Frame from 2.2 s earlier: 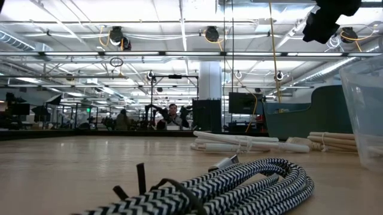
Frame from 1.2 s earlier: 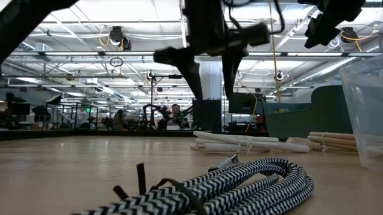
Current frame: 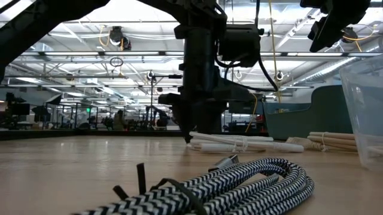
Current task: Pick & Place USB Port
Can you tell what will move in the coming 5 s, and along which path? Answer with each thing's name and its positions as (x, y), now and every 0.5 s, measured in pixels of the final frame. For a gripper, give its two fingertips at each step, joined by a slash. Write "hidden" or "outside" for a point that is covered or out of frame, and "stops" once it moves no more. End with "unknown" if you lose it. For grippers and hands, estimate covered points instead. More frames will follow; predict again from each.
white coiled cable: (243, 143) (242, 134) (238, 84) (225, 38) (226, 20) (228, 14) (231, 8) (232, 6) hidden hidden hidden
robot's left gripper: (189, 147)/(202, 150) (197, 145)/(200, 145) (206, 92)/(209, 91) (202, 42)/(204, 41) (205, 34)/(207, 32) (207, 27)/(209, 25) (213, 21)/(215, 19) (213, 21)/(215, 19) (210, 7)/outside outside outside
robot's right gripper: (314, 35)/(310, 45) (314, 35)/(310, 45) (305, 40)/(306, 49) (265, 26)/(269, 36) outside/(259, 10) outside/(259, 14) outside/(254, 9) outside outside outside outside

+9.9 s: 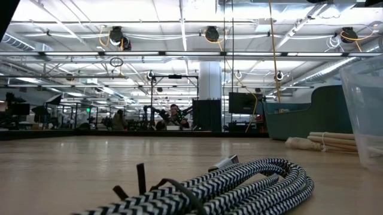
white coiled cable: hidden hidden hidden hidden (286, 66) (287, 73) (289, 83) (291, 93) (294, 103) (293, 113) hidden
robot's right gripper: outside outside outside outside (287, 53)/(287, 55) (305, 73)/(306, 74) (305, 79)/(306, 80) (299, 94)/(300, 95) (300, 98)/(305, 101) (301, 100)/(317, 109) (304, 93)/(323, 105)

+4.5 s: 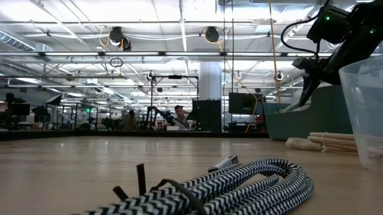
robot's right gripper: (301, 100)/(317, 109) (304, 93)/(323, 105) (275, 42)/(282, 58) outside outside outside (348, 36)/(350, 61) (347, 60)/(348, 83) (338, 80)/(337, 93) (346, 108)/(344, 116) (347, 113)/(346, 123)

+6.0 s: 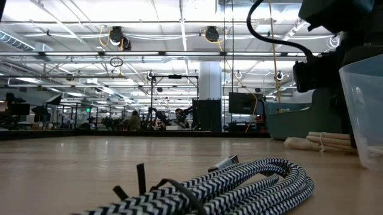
beige coiled cable: (332, 143) (340, 96) (347, 50) (356, 13) (366, 10) (363, 3) (363, 1) (363, 0) (362, 0) (344, 1) (280, 5)
robot's left gripper: outside outside (176, 40)/(188, 31) (224, 38)/(227, 21) (268, 7)/outside (329, 12)/outside outside outside outside outside (258, 12)/(259, 9)
robot's right gripper: (341, 130)/(340, 138) (322, 90)/(322, 93) outside outside outside outside outside outside outside outside outside

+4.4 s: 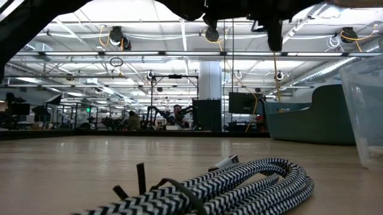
beige coiled cable: (357, 1) (293, 4) (237, 7) (215, 4) hidden hidden hidden hidden hidden hidden (307, 64)
robot's left gripper: outside (272, 15)/(272, 12) outside outside outside outside outside outside outside outside outside
robot's right gripper: outside outside outside outside outside outside outside outside outside (307, 34)/(309, 39) (320, 52)/(323, 56)

